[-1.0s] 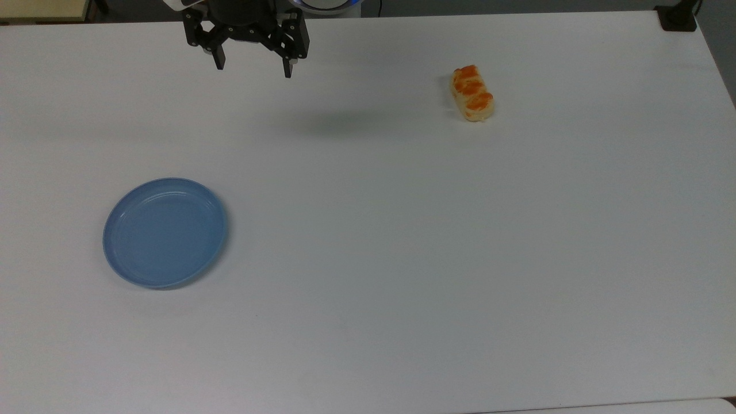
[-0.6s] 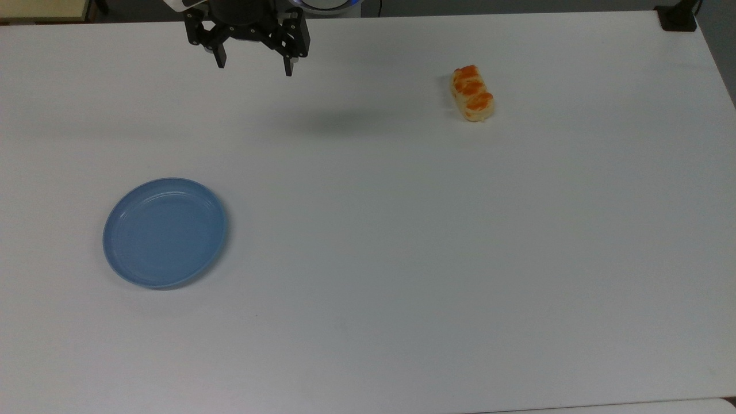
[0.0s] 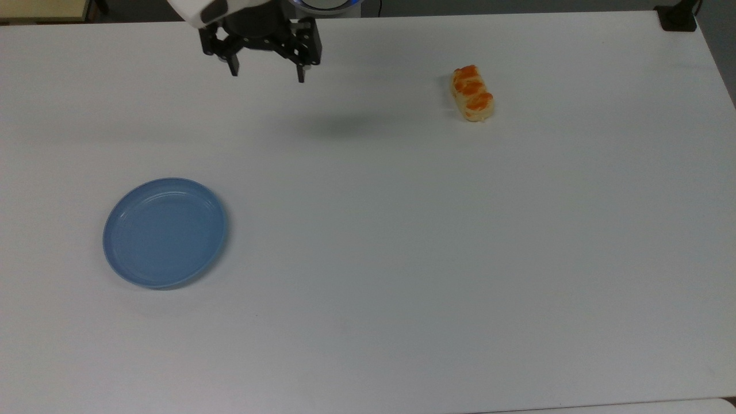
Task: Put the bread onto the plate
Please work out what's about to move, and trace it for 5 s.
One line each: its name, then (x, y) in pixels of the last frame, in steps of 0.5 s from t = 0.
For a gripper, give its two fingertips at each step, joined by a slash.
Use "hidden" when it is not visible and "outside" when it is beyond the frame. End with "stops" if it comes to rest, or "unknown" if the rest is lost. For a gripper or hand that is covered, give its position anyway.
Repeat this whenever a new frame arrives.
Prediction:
golden bread roll: (473, 93) (473, 93) (473, 93) (473, 93) (476, 91) (440, 68) (313, 105) (204, 188) (169, 195) (168, 225) (166, 232)
gripper: (239, 71)/(300, 77) (379, 81)/(433, 71) (439, 89)/(486, 77) (463, 93)/(505, 83) (469, 99)/(492, 94) (440, 72)/(456, 68) (294, 114)/(314, 111) (197, 194)/(218, 195) (161, 199)/(183, 202) (152, 226)/(190, 233) (122, 186)/(181, 197)

